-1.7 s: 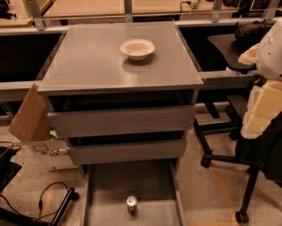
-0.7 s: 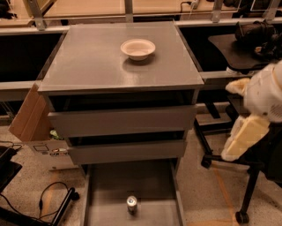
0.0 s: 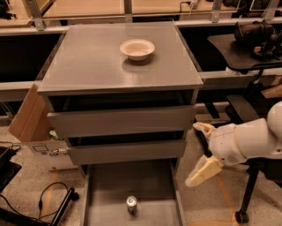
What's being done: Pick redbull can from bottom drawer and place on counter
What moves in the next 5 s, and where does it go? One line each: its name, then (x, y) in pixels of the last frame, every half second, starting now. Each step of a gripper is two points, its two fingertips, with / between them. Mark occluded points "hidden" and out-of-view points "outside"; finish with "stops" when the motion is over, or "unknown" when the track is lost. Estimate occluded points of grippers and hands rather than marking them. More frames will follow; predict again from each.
robot gripper: (194, 125)/(188, 184) (186, 132)/(178, 187) (177, 139)/(168, 190) (172, 162)/(165, 210) (170, 178)/(161, 221) (166, 180)/(158, 221) (157, 181)/(152, 220) (148, 182)/(145, 220) (141, 185)/(140, 222) (137, 189)/(135, 222) (130, 192)/(128, 214)

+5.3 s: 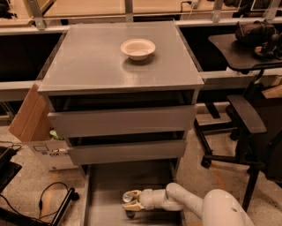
redbull can: (129, 205) (130, 190) (126, 176) (118, 147) (114, 117) (106, 103) (97, 89) (85, 56) (81, 37) (85, 33) (97, 43)
robot gripper: (126, 193)/(123, 206) (125, 178)/(123, 189) (121, 163)/(118, 174) (113, 131)/(109, 144) (108, 100)/(104, 112) (100, 85)/(94, 98) (92, 71)/(85, 83) (80, 36)/(71, 48) (76, 18)/(67, 27) (81, 15)/(72, 23) (93, 27)/(85, 35)

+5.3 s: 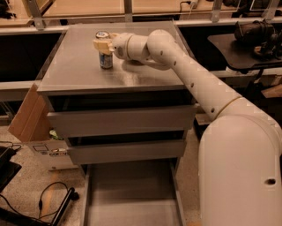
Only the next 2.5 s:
robot gripper: (101, 35)/(94, 42) (102, 36)/(91, 46) (102, 36)/(89, 49) (105, 35)/(86, 53) (114, 32)/(85, 56) (125, 29)/(98, 59)

